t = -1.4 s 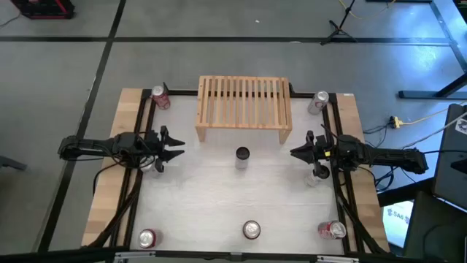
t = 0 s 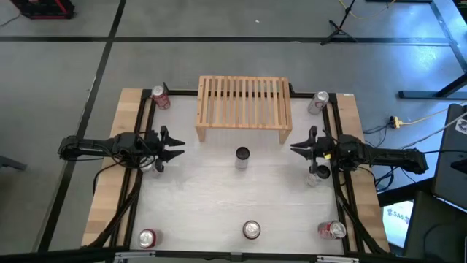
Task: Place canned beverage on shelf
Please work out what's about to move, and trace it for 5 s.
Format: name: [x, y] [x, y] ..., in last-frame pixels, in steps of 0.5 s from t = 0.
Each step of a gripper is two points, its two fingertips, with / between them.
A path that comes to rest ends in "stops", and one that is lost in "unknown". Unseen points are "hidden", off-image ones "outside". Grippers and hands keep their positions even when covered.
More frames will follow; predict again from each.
robot's left gripper: [186, 145]/[185, 152] [186, 145]/[185, 152] [169, 126]/[166, 133] [165, 114]/[162, 119] [206, 100]/[206, 106] [234, 95]/[236, 106] [242, 107]/[242, 125] [255, 122]/[264, 140] [235, 142]/[252, 150] [235, 146]/[252, 153] [232, 148]/[249, 154]
robot's right gripper: [291, 148]/[291, 146] [291, 148]/[291, 146] [292, 143]/[292, 142] [298, 138]/[298, 136] [304, 135]/[303, 134] [304, 136]/[303, 135] [303, 137]/[302, 136] [302, 137]/[301, 136] [296, 145]/[296, 144] stops

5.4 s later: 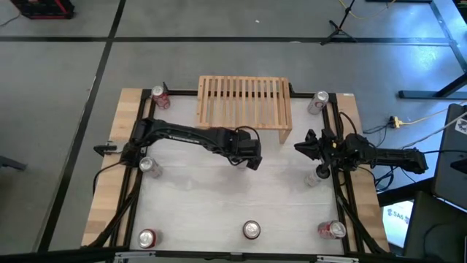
silver can with black top: [242, 158] hidden hidden [224, 121] [209, 100] [202, 97] [203, 103] [205, 100] [206, 98] stops
robot's left gripper: [236, 153]/[252, 160] [241, 152]/[249, 160] [245, 152]/[250, 162] [227, 121]/[230, 133] [201, 85]/[203, 98] [200, 85]/[203, 95] [201, 93]/[202, 104] [204, 89]/[204, 100] [205, 88]/[205, 98] [208, 84]/[208, 98] [209, 79]/[210, 94]
robot's right gripper: [295, 147]/[294, 146] [295, 148]/[294, 146] [297, 146]/[296, 145] [299, 137]/[299, 136] [294, 132]/[294, 131] [291, 132]/[291, 131] stops

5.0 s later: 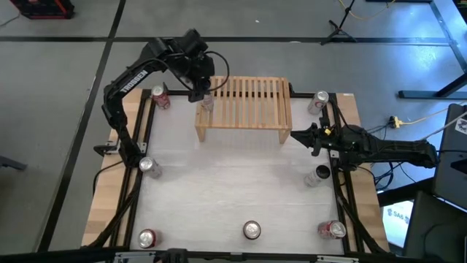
robot's left gripper: [209, 79]/[210, 94] [216, 69]/[217, 86] [225, 118]/[221, 136] [232, 161]/[232, 179] [207, 157]/[206, 175] [198, 167]/[192, 184] [197, 170]/[189, 188] [198, 168]/[191, 185] [199, 160]/[195, 177] [196, 166]/[192, 181] [199, 166]/[196, 181]
robot's right gripper: [290, 134]/[290, 133] [292, 128]/[292, 128] [294, 134]/[294, 133] [307, 150]/[307, 148] [312, 163]/[313, 161] [317, 175]/[326, 168] [316, 178]/[329, 169] [313, 181]/[325, 171] [302, 184]/[305, 174] [266, 177]/[267, 165] [246, 174]/[246, 163]

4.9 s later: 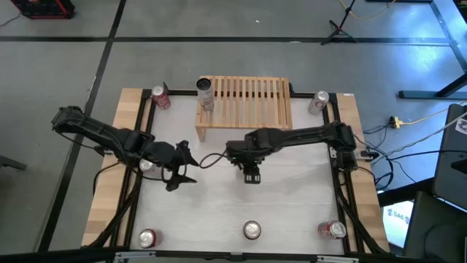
silver can with black top: hidden hidden hidden [244, 171] [244, 171] [244, 171] [244, 171] [244, 171] [244, 172] [219, 145] [197, 111]
robot's left gripper: [199, 166]/[196, 181] [200, 165]/[197, 180] [202, 165]/[199, 180] [226, 163]/[226, 178] [239, 155]/[241, 171] [247, 153]/[252, 171] [246, 159]/[250, 176] [247, 162]/[250, 179] [247, 164]/[250, 174] [219, 132]/[221, 143] [197, 100]/[201, 110]
robot's right gripper: [247, 172]/[247, 161] [245, 174]/[244, 162] [243, 176]/[243, 161] [265, 176]/[267, 158] [292, 190]/[295, 173] [295, 194]/[298, 177] [296, 195]/[298, 178] [296, 195]/[298, 178] [296, 195]/[298, 178] [286, 181]/[291, 165] [277, 156]/[285, 142]

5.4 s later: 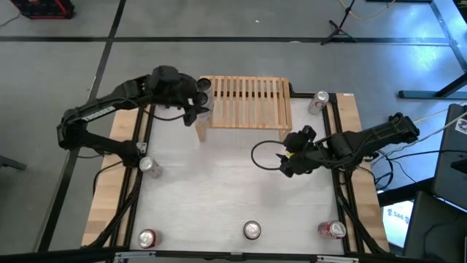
robot's left gripper: [205, 98]/[208, 108] [207, 98]/[211, 109] [208, 96]/[212, 107] [207, 97]/[212, 109] [207, 94]/[212, 109] [203, 84]/[208, 100] [179, 113]/[183, 127] [179, 149]/[182, 163] [185, 159]/[188, 173] [185, 157]/[188, 171] [186, 153]/[191, 167]
robot's right gripper: [277, 154]/[285, 141] [277, 153]/[286, 140] [277, 152]/[286, 139] [277, 152]/[286, 140] [277, 153]/[286, 141] [277, 154]/[286, 141] [276, 157]/[284, 144] [280, 146]/[288, 133] [301, 110]/[314, 103] [313, 95]/[327, 90] [313, 96]/[326, 91]

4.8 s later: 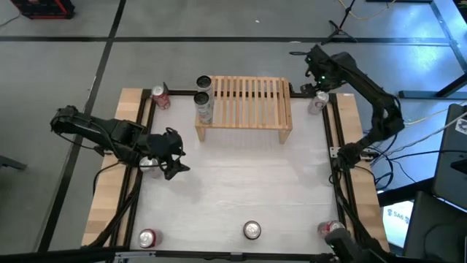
robot's right gripper: [313, 94]/[327, 90] [313, 97]/[326, 92] [313, 100]/[326, 95] [310, 103]/[322, 98] [308, 105]/[320, 100] [312, 95]/[325, 89] [313, 99]/[325, 94] [312, 102]/[324, 96] [310, 103]/[322, 98] [309, 104]/[321, 99] [306, 104]/[318, 99]

